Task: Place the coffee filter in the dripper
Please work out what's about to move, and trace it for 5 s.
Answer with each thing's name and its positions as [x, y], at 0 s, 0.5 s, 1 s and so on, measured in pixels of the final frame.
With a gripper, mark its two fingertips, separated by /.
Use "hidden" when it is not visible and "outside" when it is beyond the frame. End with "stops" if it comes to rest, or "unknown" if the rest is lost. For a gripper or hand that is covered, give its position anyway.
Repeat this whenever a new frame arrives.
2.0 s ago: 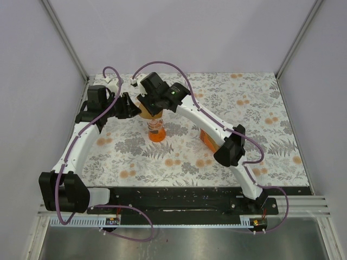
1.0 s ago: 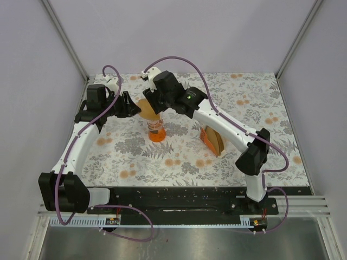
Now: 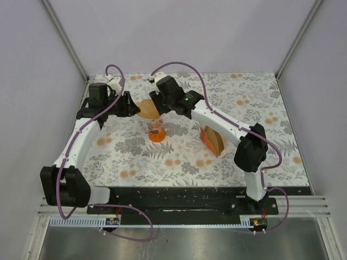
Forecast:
robot's left gripper: [134, 110]/[140, 110] [134, 110]/[141, 110] [130, 105]/[145, 106] [129, 103]/[144, 104] [128, 99]/[143, 101] [125, 99]/[140, 100] [115, 101]/[131, 103] [118, 107]/[131, 106] [122, 109]/[134, 107] [128, 110]/[140, 110] [135, 111]/[142, 112]
robot's right gripper: [158, 108]/[165, 104] [158, 110]/[166, 106] [155, 111]/[165, 105] [154, 108]/[164, 101] [153, 105]/[164, 98] [156, 101]/[164, 94] [153, 107]/[153, 107] [152, 118]/[152, 118] stops

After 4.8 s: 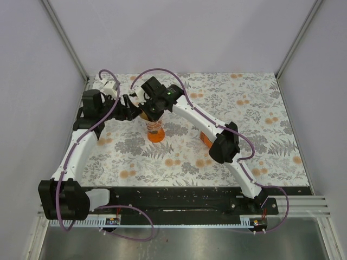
robot's left gripper: [132, 110]/[142, 111] [139, 112]/[141, 113] stops
robot's right gripper: [150, 121]/[150, 121] [148, 120]/[148, 120] [145, 115]/[147, 113] [142, 114]/[147, 106] [146, 105]/[154, 90] [144, 115]/[147, 102] [144, 112]/[145, 109] [144, 115]/[145, 109] [146, 116]/[147, 114] [147, 118]/[148, 110] [145, 117]/[148, 105]

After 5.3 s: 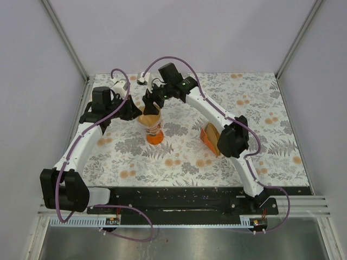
brown paper coffee filter: [149, 116] [149, 116] [149, 116] [150, 116] [150, 116] [151, 115] [152, 109] [151, 107] [152, 107] [153, 109] [149, 114]
robot's left gripper: [141, 112]/[142, 112] [141, 112]/[142, 112] [141, 112]/[142, 112] [141, 112]/[142, 112] [141, 112]/[142, 112] [139, 112]/[143, 113] [133, 110]/[147, 112] [131, 107]/[146, 110] [129, 106]/[144, 109] [121, 103]/[136, 104] [122, 107]/[137, 106]
robot's right gripper: [144, 114]/[146, 103] [143, 110]/[145, 100] [144, 109]/[145, 104] [145, 108]/[145, 108] [145, 109]/[145, 107] [145, 112]/[146, 107] [146, 111]/[149, 101] [146, 107]/[149, 97] [150, 97]/[150, 95] [152, 109]/[152, 109] [148, 122]/[148, 122]

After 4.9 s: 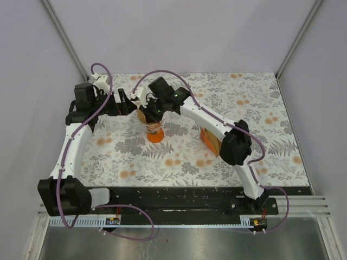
robot's left gripper: [122, 106]/[136, 106] [126, 110]/[139, 110] [130, 113]/[143, 113] [135, 113]/[141, 113] [136, 114]/[138, 114] [136, 114]/[138, 115] [136, 114]/[138, 115] [136, 114]/[138, 115] [141, 115]/[143, 115] [144, 114]/[146, 114] [145, 114]/[146, 115]
robot's right gripper: [148, 122]/[148, 122] [148, 122]/[148, 122] [148, 123]/[148, 123] [147, 122]/[147, 122] [144, 121]/[145, 119] [141, 119]/[145, 111] [144, 100]/[151, 84] [145, 115]/[148, 101] [145, 113]/[147, 106] [149, 120]/[150, 117] [150, 123]/[152, 116]

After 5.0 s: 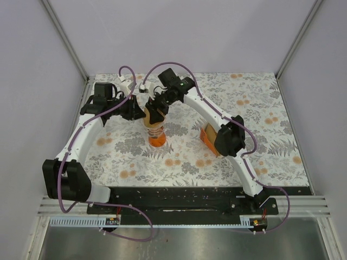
robot's right gripper: [150, 124]/[153, 115] [150, 121]/[152, 111] [149, 115]/[150, 114] [149, 117]/[151, 109] [150, 113]/[150, 112] [149, 116]/[152, 108] [149, 109]/[150, 107] [149, 112]/[150, 106] [150, 116]/[152, 109] [151, 113]/[151, 112] [151, 117]/[153, 110]

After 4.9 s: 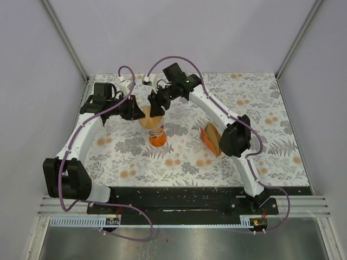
robot's left gripper: [144, 115]/[145, 116] [144, 114]/[146, 115] [144, 115]/[146, 115] [143, 114]/[147, 116] [139, 114]/[150, 117] [136, 110]/[148, 114] [134, 109]/[146, 113] [131, 104]/[143, 108] [132, 107]/[143, 111] [132, 110]/[144, 113] [133, 111]/[146, 114]
robot's right gripper: [150, 117]/[153, 109] [150, 115]/[151, 114] [150, 118]/[152, 110] [151, 116]/[154, 106] [152, 118]/[156, 108] [152, 115]/[156, 105] [151, 111]/[156, 101] [156, 116]/[157, 105] [155, 132]/[155, 121] [153, 137]/[153, 127] [154, 138]/[154, 128]

